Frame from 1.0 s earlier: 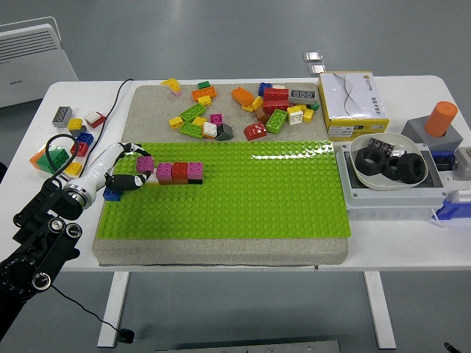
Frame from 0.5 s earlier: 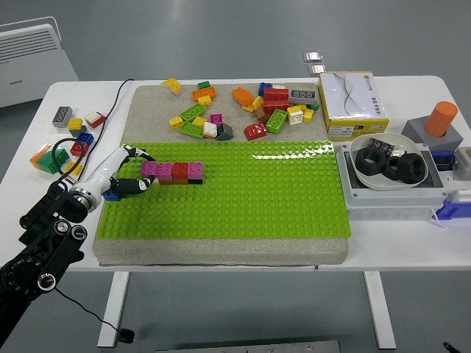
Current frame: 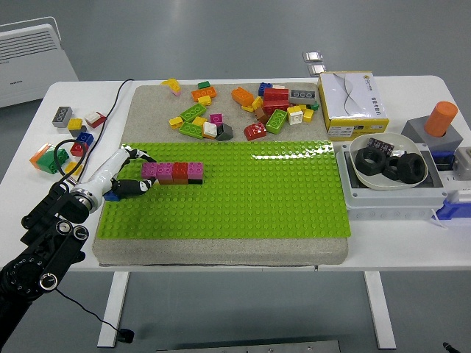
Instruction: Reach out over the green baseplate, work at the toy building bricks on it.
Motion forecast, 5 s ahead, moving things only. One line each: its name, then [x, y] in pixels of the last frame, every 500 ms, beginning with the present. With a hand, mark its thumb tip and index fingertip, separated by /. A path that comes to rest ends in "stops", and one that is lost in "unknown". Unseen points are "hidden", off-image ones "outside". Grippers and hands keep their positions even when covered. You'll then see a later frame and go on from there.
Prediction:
left white and black robot hand: [153, 178]/[155, 162] [153, 178]/[155, 162] [153, 178]/[155, 162] [153, 178]/[155, 163] [153, 177]/[155, 161] [153, 178]/[155, 160] [156, 175]/[155, 153] [162, 171]/[150, 143] [166, 172]/[149, 155] [168, 179]/[151, 164] [169, 183]/[153, 167]

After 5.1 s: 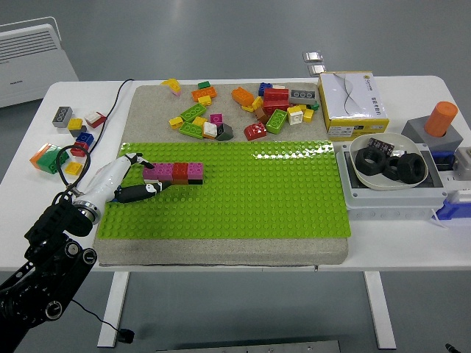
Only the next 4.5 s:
left white and black robot hand: [169, 183]/[153, 167] [169, 184]/[153, 168] [166, 175]/[151, 160] [157, 165]/[143, 148] [134, 190]/[121, 164] [118, 191]/[100, 170] [102, 181]/[80, 170] [86, 179]/[63, 158] [89, 174]/[69, 141] [96, 168]/[78, 135]

